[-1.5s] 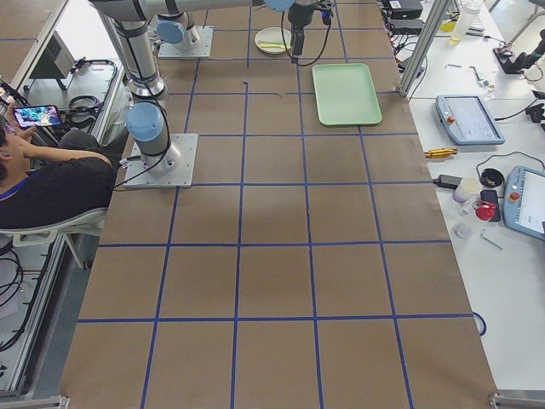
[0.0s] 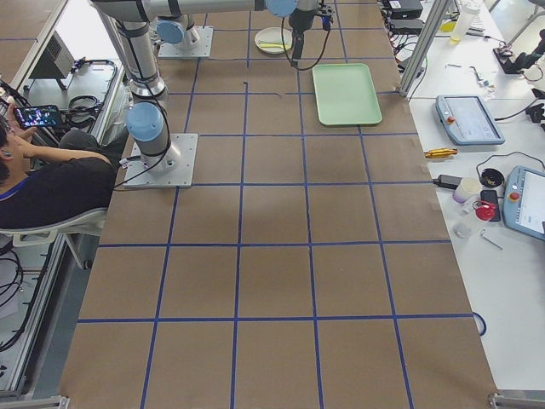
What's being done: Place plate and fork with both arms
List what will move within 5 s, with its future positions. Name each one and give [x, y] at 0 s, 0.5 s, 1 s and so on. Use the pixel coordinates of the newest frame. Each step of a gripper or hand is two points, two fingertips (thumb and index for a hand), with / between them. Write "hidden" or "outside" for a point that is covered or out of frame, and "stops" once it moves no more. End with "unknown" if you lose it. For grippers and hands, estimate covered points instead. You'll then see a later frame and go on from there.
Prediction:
white round plate: [273, 40] [273, 40] [273, 40] [273, 40] [273, 40] [273, 40] [273, 40] [277, 40] [299, 38] [321, 36] [334, 55]
yellow plastic fork: [272, 46] [272, 46] [272, 46] [272, 46] [272, 46] [272, 46] [272, 46] [276, 46] [298, 44] [320, 42] [334, 62]
pale green spoon: [271, 42] [271, 42] [271, 42] [271, 42] [271, 42] [271, 42] [271, 42] [274, 41] [296, 39] [318, 37] [331, 57]
left gripper: [295, 66]/[295, 62] [295, 67]/[296, 64] [296, 69]/[296, 66] [297, 72]/[297, 68] [297, 75]/[297, 72] [298, 78]/[298, 75] stops
right gripper: outside outside outside outside outside outside outside outside outside [325, 25]/[325, 21] [332, 44]/[332, 41]

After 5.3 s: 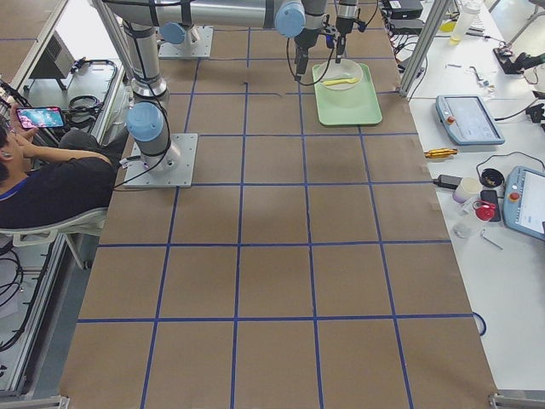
white round plate: [341, 74] [341, 85] stops
yellow plastic fork: [340, 82] [341, 92] [341, 96] [341, 96] [341, 96] [341, 96] [341, 96] [341, 96] [341, 96] [344, 98] [347, 100]
pale green spoon: [336, 77] [337, 87] stops
left gripper: [299, 81]/[299, 78] [299, 81]/[300, 78] [302, 81]/[302, 78] [318, 86]/[318, 82] [338, 91]/[338, 87] [343, 94]/[343, 90] [347, 97]/[347, 92] [346, 98]/[346, 94] [344, 99]/[344, 95] [346, 101]/[346, 97] [349, 103]/[349, 99]
right gripper: [338, 63]/[338, 60] [340, 74]/[340, 71] [343, 77]/[344, 73] outside outside outside [304, 15]/[306, 12] stops

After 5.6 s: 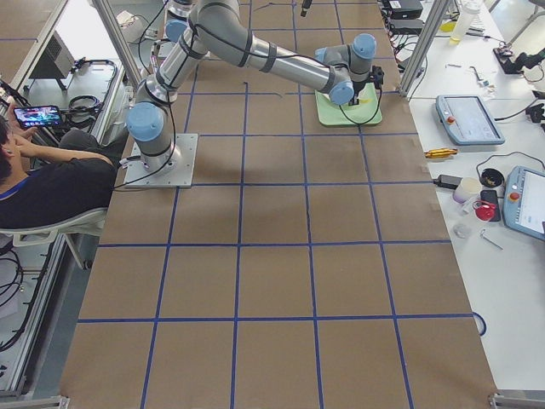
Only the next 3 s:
left gripper: [353, 105]/[353, 101] [352, 111]/[352, 106] [340, 104]/[340, 100] [322, 90]/[322, 86] [310, 81]/[310, 77] [304, 78]/[304, 74] [299, 74]/[299, 71]
hand on the right: [36, 129]/[26, 129] [36, 129]/[26, 129] [36, 129]/[26, 129] [36, 129]/[26, 129] [34, 128]/[25, 125] [29, 127]/[24, 117] [25, 126]/[23, 110]

